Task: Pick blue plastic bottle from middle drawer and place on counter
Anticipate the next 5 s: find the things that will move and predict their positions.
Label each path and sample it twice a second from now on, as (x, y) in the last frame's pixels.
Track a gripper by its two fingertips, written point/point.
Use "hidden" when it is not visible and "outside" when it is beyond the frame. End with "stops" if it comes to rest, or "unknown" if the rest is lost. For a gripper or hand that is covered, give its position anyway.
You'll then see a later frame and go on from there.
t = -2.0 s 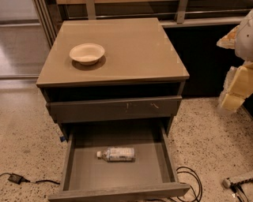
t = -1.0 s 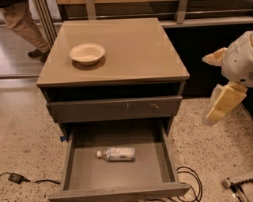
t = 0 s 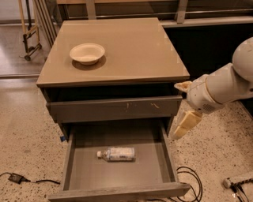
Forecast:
robot gripper: (174, 86)/(175, 138) (162, 94)/(160, 142) (153, 102)/(151, 148) (146, 109)/(145, 152) (143, 113)/(141, 155) (134, 120)/(132, 161) (129, 125)/(128, 165) (127, 131)/(126, 169) (126, 135)/(125, 171) (124, 138)/(123, 173) (121, 141)/(119, 175)

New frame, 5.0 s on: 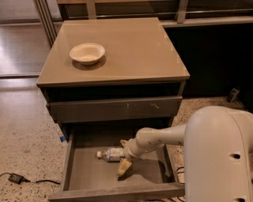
clear plastic bottle with blue label: (117, 154) (116, 155) (115, 156) (115, 157) (115, 157) (118, 157) (122, 156) (129, 149) (139, 131) (139, 123) (140, 116)
robot gripper: (121, 141)/(119, 175) (120, 144)/(118, 170) (120, 148)/(118, 166) (119, 148)/(118, 165) (119, 148)/(118, 164) (121, 148)/(120, 165) (127, 148)/(125, 165) (135, 141)/(133, 160) (145, 122)/(144, 142) (146, 115)/(145, 134) (147, 107)/(146, 127)

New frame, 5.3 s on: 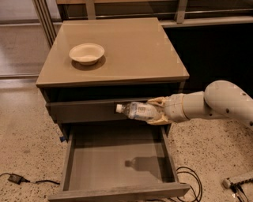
clear plastic bottle with blue label: (141, 111) (140, 95) (140, 78) (139, 65) (136, 59) (133, 53) (134, 49) (136, 45) (137, 44) (133, 50) (132, 53)
robot gripper: (147, 102)/(147, 122) (147, 84)/(147, 105) (147, 67)/(147, 89) (146, 53)/(147, 76) (142, 48)/(143, 70) (139, 43)/(140, 63) (137, 38)/(141, 57) (137, 34)/(144, 53) (138, 33)/(145, 51) (134, 39)/(141, 57) (132, 41)/(140, 59)

